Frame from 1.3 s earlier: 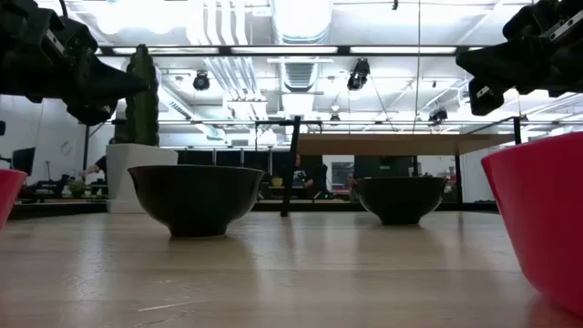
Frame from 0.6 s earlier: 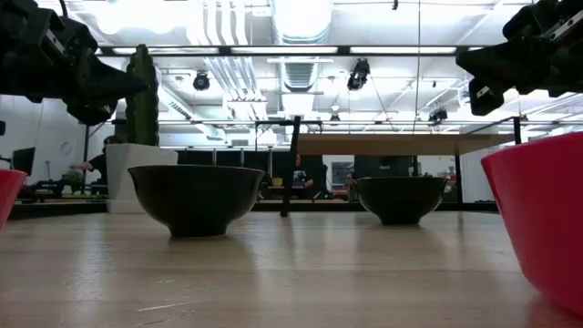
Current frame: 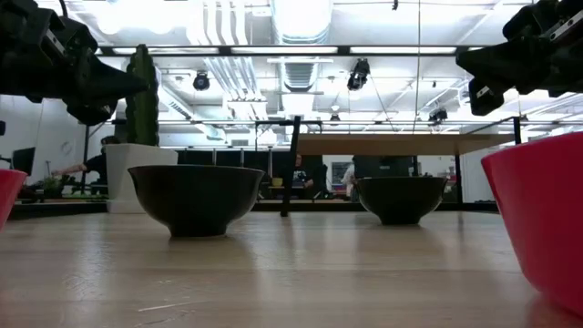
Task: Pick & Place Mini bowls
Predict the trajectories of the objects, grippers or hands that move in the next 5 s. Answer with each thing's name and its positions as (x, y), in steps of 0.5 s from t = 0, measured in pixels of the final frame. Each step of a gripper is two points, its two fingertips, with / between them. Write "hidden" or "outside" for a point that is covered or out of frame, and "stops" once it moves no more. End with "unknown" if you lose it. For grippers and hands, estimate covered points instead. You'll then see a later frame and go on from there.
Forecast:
robot's right gripper: (456, 59)/(456, 59) (456, 59)/(456, 59) (456, 59)/(456, 59) (447, 45)/(447, 46) (442, 47)/(442, 47) (477, 12)/(476, 12) (555, 64)/(555, 64) outside outside outside outside

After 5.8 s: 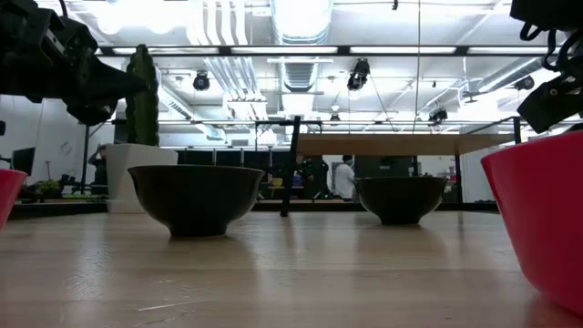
red plastic bowl: hidden (574, 100) (515, 83) (441, 63) (427, 85) (426, 114) (424, 125) stops
robot's right gripper: outside outside (523, 83)/(523, 84) (452, 71)/(452, 71) (446, 92)/(446, 92) (450, 120)/(450, 120) (445, 128)/(445, 128) (446, 128)/(446, 128) (442, 126)/(451, 128) (440, 108)/(453, 112) (433, 60)/(442, 69)

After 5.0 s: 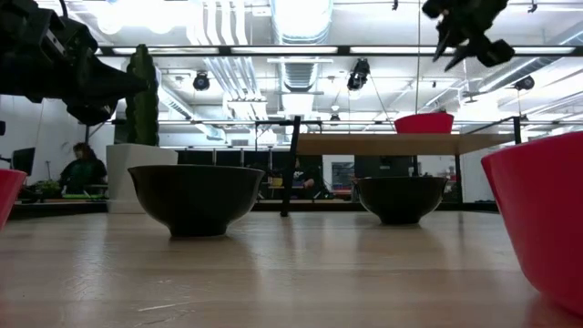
robot's right gripper: (433, 60)/(442, 69) (430, 20)/(435, 32) outside/(434, 12) (489, 13)/(481, 38) (506, 79)/(493, 103) (539, 44)/(511, 80) (512, 78)/(488, 106) (565, 112)/(532, 138) outside/(560, 166) outside/(567, 199) outside/(580, 201)

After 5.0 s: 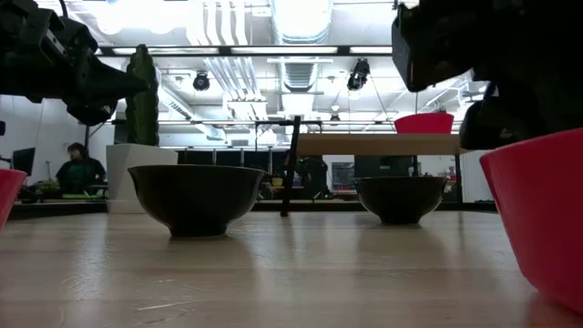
red plastic bowl: (552, 216) (506, 154) (453, 77) (316, 20) hidden hidden hidden (357, 17) (386, 45) (412, 71) (429, 91)
robot's right gripper: outside/(580, 201) (581, 196)/(581, 196) (468, 121)/(468, 121) (355, 43)/(355, 43) outside outside outside (374, 29)/(374, 29) (411, 48)/(412, 48) (460, 71)/(460, 71) (459, 88)/(459, 88)

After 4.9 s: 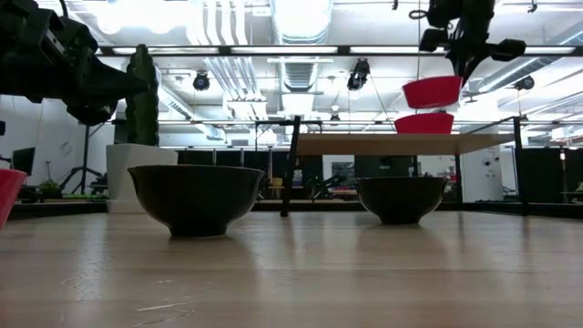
red plastic bowl: (433, 92) (417, 91) (419, 106) (422, 116) (422, 119) stops
robot's right gripper: (458, 88)/(458, 88) (443, 89)/(443, 89) (445, 103)/(445, 103) (450, 115)/(450, 115) (449, 118)/(449, 118) (446, 116)/(447, 117) (442, 113)/(453, 115) (441, 91)/(454, 94) (423, 81)/(436, 86) (406, 92)/(419, 97) (404, 114)/(416, 118)

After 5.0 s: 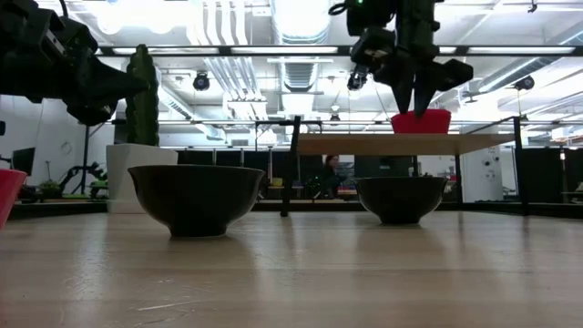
black ceramic bowl: (401, 200) (401, 200) (401, 200) (401, 200) (400, 200) (396, 200) (395, 200) (368, 171) (329, 88) (337, 98) (345, 108)
robot's right gripper: (404, 114)/(416, 118) (408, 125)/(420, 128) (428, 144)/(442, 148) (434, 167)/(450, 172) (428, 176)/(444, 181) (419, 184)/(434, 190) (430, 191)/(433, 193) (402, 168)/(403, 168) (361, 97)/(361, 97) (370, 87)/(370, 87) (371, 106)/(372, 106)

